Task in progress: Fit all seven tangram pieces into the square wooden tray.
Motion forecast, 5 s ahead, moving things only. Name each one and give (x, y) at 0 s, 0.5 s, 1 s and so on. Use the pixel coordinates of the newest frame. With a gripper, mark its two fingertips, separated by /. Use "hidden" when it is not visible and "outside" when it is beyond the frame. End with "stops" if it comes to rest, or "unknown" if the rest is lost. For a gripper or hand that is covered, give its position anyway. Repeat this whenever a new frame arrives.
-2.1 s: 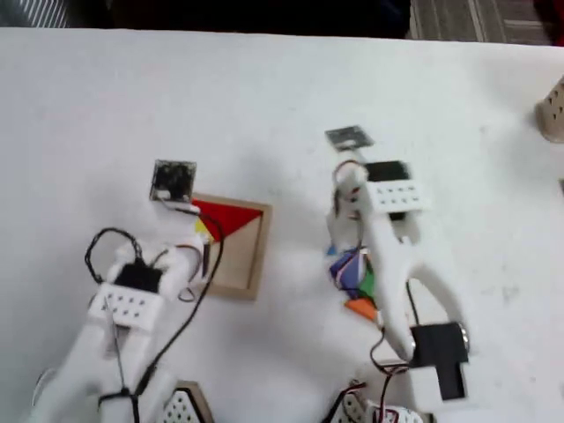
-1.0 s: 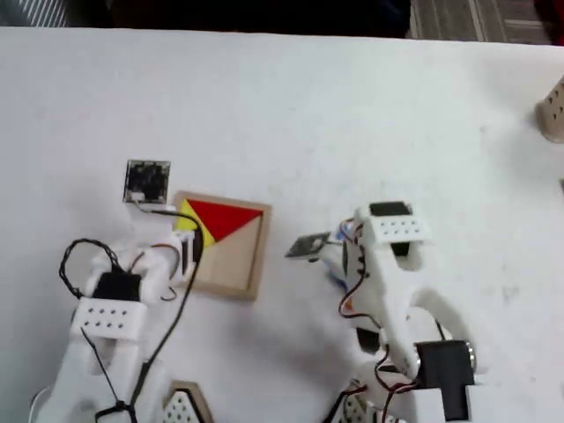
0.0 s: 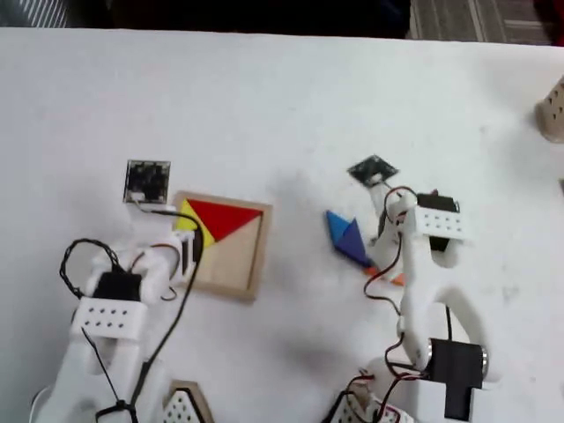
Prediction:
orange parallelogram piece: (389, 276) (389, 276) (389, 270) (390, 269) (386, 268) (324, 250) (262, 240) (255, 239) (248, 239) (249, 240) hidden
left gripper: (165, 259)/(177, 261) (165, 259)/(177, 261) (165, 259)/(177, 261) (165, 259)/(177, 261) (163, 258)/(175, 260) (156, 256)/(168, 256) (159, 255)/(171, 256) (174, 252)/(186, 254) (189, 249)/(201, 251) (219, 251)/(231, 255) (252, 249)/(264, 252)
right gripper: (382, 278)/(403, 264) (381, 280)/(400, 266) (381, 274)/(398, 262) (383, 272)/(399, 262) (378, 270)/(394, 261) (315, 252)/(331, 243) (256, 240)/(272, 230) (269, 222)/(286, 214) (282, 204)/(300, 199) (323, 228)/(341, 224) (325, 227)/(343, 223)

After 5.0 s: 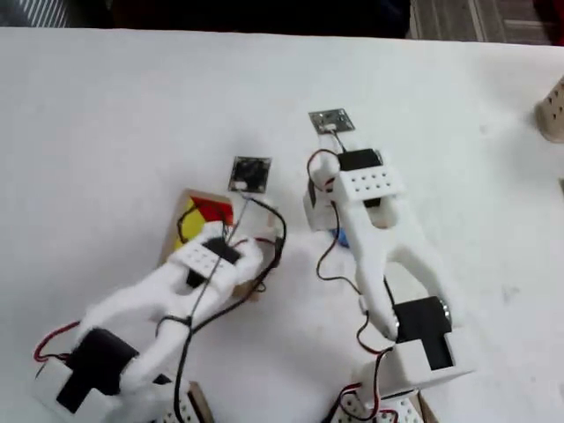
left gripper: (252, 249)/(264, 252) (242, 256)/(254, 259) (223, 257)/(235, 260) (220, 259)/(231, 263) (226, 262)/(237, 267) (232, 266)/(243, 270) (230, 264)/(241, 268) (223, 259)/(234, 263) (216, 253)/(227, 258) (226, 254)/(236, 259) (237, 257)/(247, 262)

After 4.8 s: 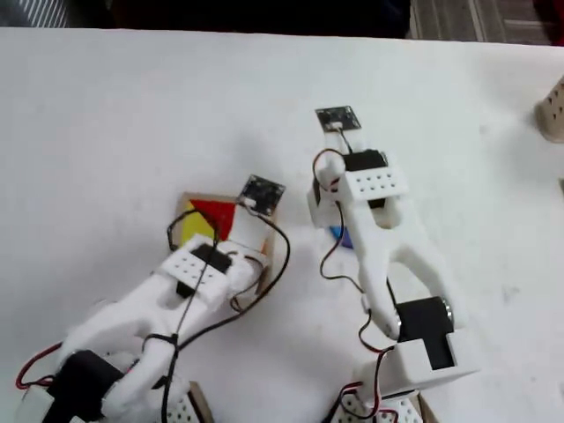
orange parallelogram piece: hidden (256, 243) hidden (255, 242) (256, 240) (255, 238) (253, 238) (250, 237) (246, 236) hidden (241, 252)
left gripper: (238, 256)/(248, 262) (239, 258)/(250, 263) (257, 263)/(268, 268) (240, 262)/(251, 267) (229, 261)/(241, 265) (232, 258)/(244, 262) (234, 255)/(246, 259) (231, 252)/(242, 256) (231, 243)/(242, 247) (241, 232)/(252, 235) (221, 241)/(233, 244)
right gripper: (330, 226)/(347, 222) (330, 226)/(347, 222) (330, 226)/(347, 222) (330, 226)/(347, 222) (330, 226)/(347, 222) (334, 225)/(352, 222) (342, 223)/(360, 221) (347, 222)/(365, 221) stops

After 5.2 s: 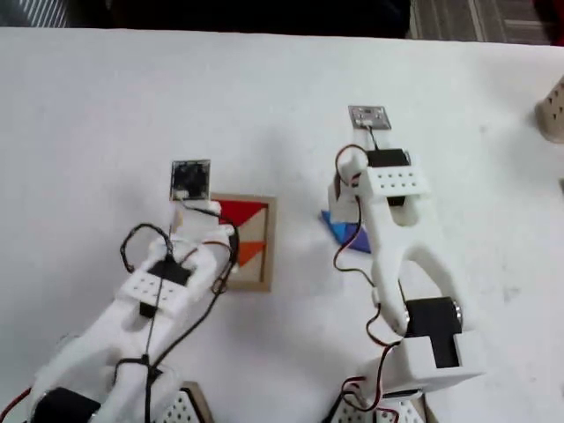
orange parallelogram piece: (241, 252) hidden (239, 262) (239, 262) hidden hidden (219, 268) stops
left gripper: (208, 247)/(220, 249) (228, 251)/(239, 255) (220, 247)/(232, 250) (215, 247)/(227, 250) (223, 251)/(235, 254) (235, 256)/(246, 259) (211, 256)/(223, 259) (185, 244)/(197, 246) (186, 238)/(199, 241) (193, 236)/(206, 239) (210, 255)/(221, 259)

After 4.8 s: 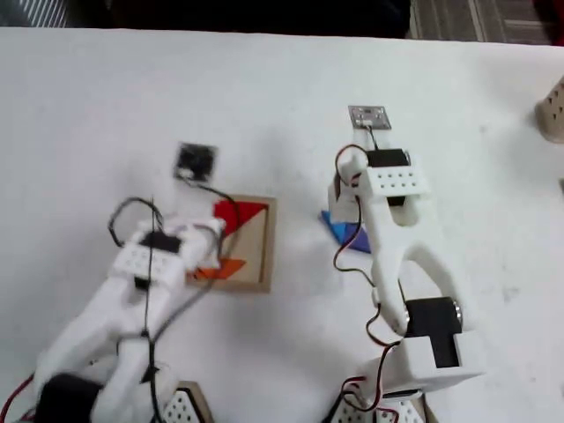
orange parallelogram piece: (218, 268) hidden hidden hidden hidden hidden hidden (204, 269) stops
left gripper: (196, 235)/(209, 239) (229, 284)/(240, 290) (229, 275)/(239, 281) (216, 268)/(227, 274) (213, 263)/(223, 268) (213, 258)/(224, 263) (214, 254)/(225, 257) (192, 244)/(204, 247) (171, 230)/(183, 233) (164, 225)/(176, 226) (159, 217)/(172, 218)
right gripper: (347, 222)/(365, 221) (347, 222)/(365, 221) (347, 222)/(365, 221) (347, 222)/(365, 221) (347, 222)/(365, 221) (346, 222)/(364, 221) (346, 222)/(363, 221) (347, 222)/(364, 222) (359, 226)/(377, 226) (374, 238)/(392, 237) (371, 252)/(390, 248)

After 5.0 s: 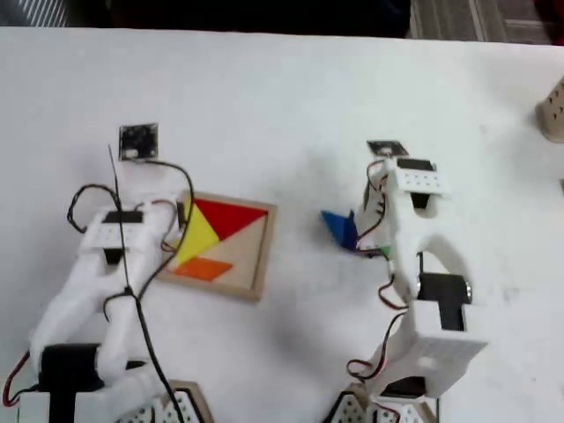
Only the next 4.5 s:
right gripper: (371, 252)/(390, 248) (373, 238)/(395, 234) (374, 229)/(397, 228) (370, 229)/(394, 222) (361, 225)/(390, 221) (359, 217)/(391, 218) (367, 209)/(397, 212) (373, 205)/(401, 209) stops

